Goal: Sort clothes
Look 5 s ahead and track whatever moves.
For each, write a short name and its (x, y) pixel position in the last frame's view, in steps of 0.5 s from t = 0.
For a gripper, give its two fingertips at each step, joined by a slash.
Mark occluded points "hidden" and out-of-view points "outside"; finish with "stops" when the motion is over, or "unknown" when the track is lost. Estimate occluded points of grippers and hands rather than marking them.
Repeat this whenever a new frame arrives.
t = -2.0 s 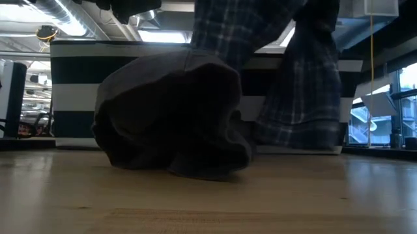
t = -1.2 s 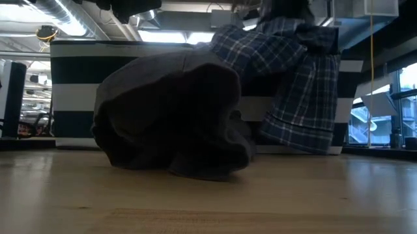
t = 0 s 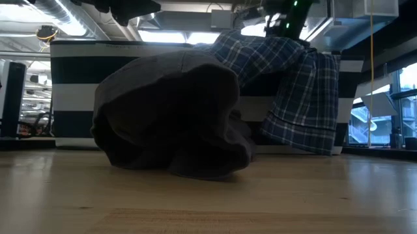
blue plaid garment: (279, 84) (279, 84) (279, 84) (279, 84) (279, 84) (279, 84) (275, 71) (272, 58) (268, 44) (265, 57) (261, 70)
robot's right gripper: (271, 71)/(281, 71) (276, 28)/(284, 35) (311, 26)/(315, 32) (354, 87)/(354, 87) (365, 139)/(365, 134) (328, 115)/(336, 111) (317, 113)/(325, 107) (309, 98)/(309, 97) (287, 23)/(288, 22) (286, 45)/(287, 45) (283, 93)/(283, 93)

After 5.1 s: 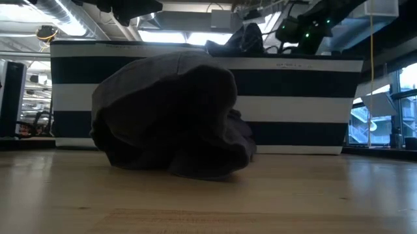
blue plaid garment: (261, 73) (263, 78) (265, 80) (266, 81) (266, 81) (266, 81) (264, 86) (263, 90) hidden hidden hidden
robot's right gripper: (283, 97)/(284, 97) (290, 81)/(297, 81) (283, 46)/(290, 49) (290, 50)/(297, 50) (278, 45)/(283, 48) (252, 28)/(256, 35) (240, 66)/(245, 68) (254, 86)/(260, 86) (260, 124)/(267, 122) (256, 98)/(263, 97) (254, 42)/(259, 45)

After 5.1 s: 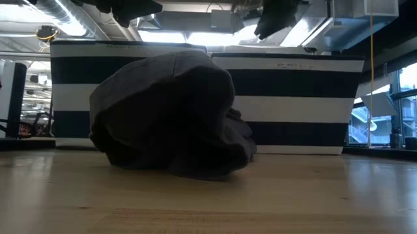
dark grey garment: (172, 117) (172, 117) (173, 118) (177, 120) (180, 122) (196, 125) (214, 128) (231, 124) (244, 97) (232, 56) (222, 16)
robot's left gripper: (163, 8)/outside (163, 10)/outside (144, 55)/(141, 47) (138, 89)/(136, 85) (145, 109)/(143, 107) (171, 135)/(170, 137) (180, 135)/(179, 138) (174, 129)/(171, 131) (153, 79)/(148, 78) (148, 86)/(144, 86) (147, 87)/(143, 87)
robot's right gripper: (255, 37)/(259, 42) (245, 30)/(243, 37) (233, 37)/(231, 48) (213, 60)/(217, 68) (193, 107)/(205, 108) (187, 145)/(200, 140) (192, 158)/(199, 154) (204, 154)/(205, 153) (222, 86)/(223, 86) outside outside

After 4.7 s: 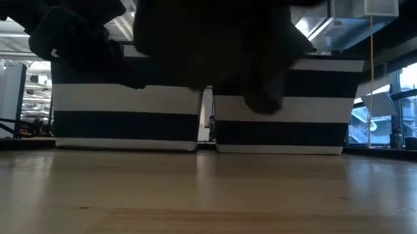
dark grey garment: (222, 36) (224, 12) (204, 7) (177, 19) (158, 38) (163, 40) (176, 29) (189, 19) (237, 35) hidden hidden
robot's left gripper: (148, 86)/(144, 87) (147, 87)/(143, 87) (147, 87)/(143, 88) (147, 87)/(143, 88) (147, 87)/(143, 88) (148, 86)/(144, 87) (148, 86)/(145, 87) (147, 95)/(144, 97) (148, 93)/(145, 95) stops
robot's right gripper: outside outside outside outside (170, 33)/(172, 33) (176, 62)/(178, 62) (180, 63)/(182, 63) (196, 7)/(197, 8) outside (255, 63)/(256, 62) (255, 115)/(257, 115)

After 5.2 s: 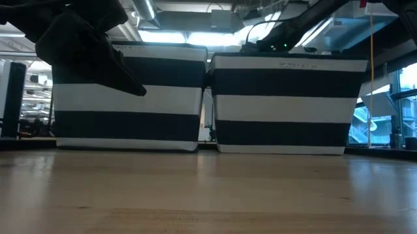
robot's left gripper: (148, 94)/(146, 94) (148, 94)/(146, 94) (148, 95)/(146, 94) (149, 96)/(148, 96) (156, 75)/(154, 73) (156, 56)/(154, 54) (151, 49)/(151, 49) (137, 55)/(137, 55) (118, 49)/(118, 49) (114, 52)/(114, 51) (107, 52)/(107, 51)
robot's right gripper: (258, 120)/(260, 118) (258, 89)/(264, 86) (248, 73)/(257, 72) (254, 110)/(263, 108) (251, 52)/(259, 53) (267, 24)/(265, 31) (315, 35)/(312, 38) (323, 60)/(323, 60) (338, 54)/(338, 54) (342, 61)/(342, 61) (346, 68)/(346, 68)

